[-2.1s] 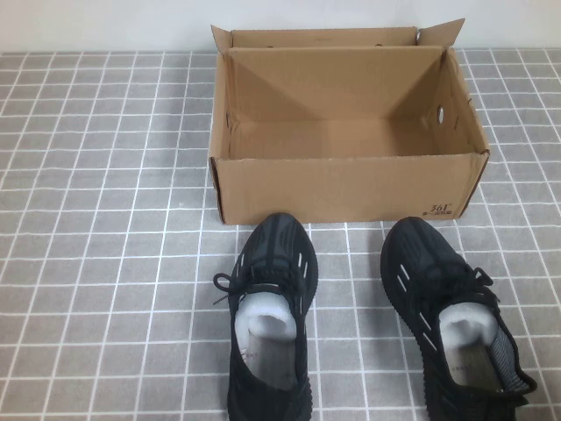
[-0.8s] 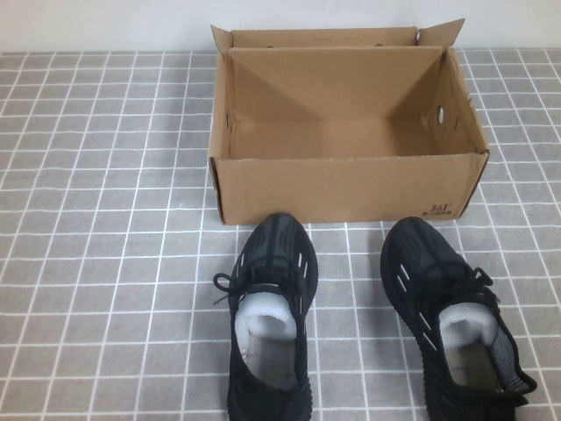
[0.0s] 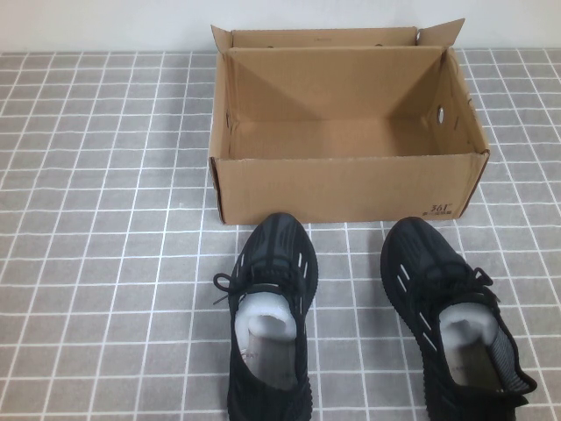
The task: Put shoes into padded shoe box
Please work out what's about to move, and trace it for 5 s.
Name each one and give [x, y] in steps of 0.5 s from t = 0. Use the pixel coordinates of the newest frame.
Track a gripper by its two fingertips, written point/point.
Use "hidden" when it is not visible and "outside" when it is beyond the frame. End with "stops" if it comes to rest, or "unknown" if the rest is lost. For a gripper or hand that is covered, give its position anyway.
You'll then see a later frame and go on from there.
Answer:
black sneaker: [454, 323] [454, 323] [454, 323] [454, 323] [454, 323] [454, 323] [453, 323] [450, 314] [428, 248] [340, 132] [317, 84]
robot's right gripper: outside outside outside [554, 316]/outside [513, 355]/[535, 307] [485, 316]/[503, 269] [455, 305]/[463, 281] [463, 288]/[464, 286] [470, 173]/[471, 170] [406, 67]/[409, 66] [370, 22]/[373, 23]

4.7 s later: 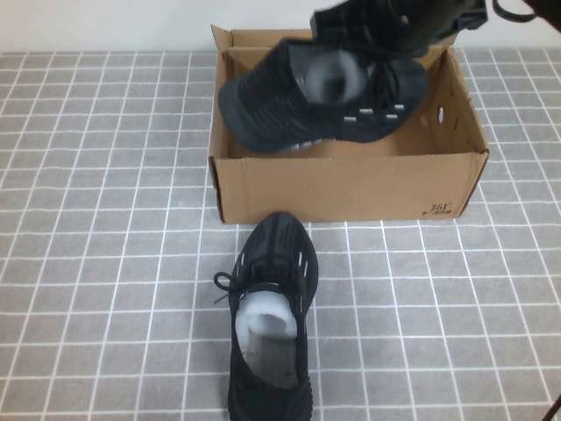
black sneaker: [317, 96] [317, 76] [315, 74] [314, 69] [322, 75] [333, 83] [339, 91] [338, 97] [336, 106] [337, 115] [340, 119]
robot's right gripper: [381, 44]/[383, 44] [369, 23]/[371, 23] [359, 36]/[362, 37] [354, 33]/[357, 33] [377, 20]/[380, 21] [382, 32]/[384, 33] [362, 46]/[364, 46] [353, 49]/[355, 49] [345, 72]/[347, 73] [339, 69]/[360, 70] outside

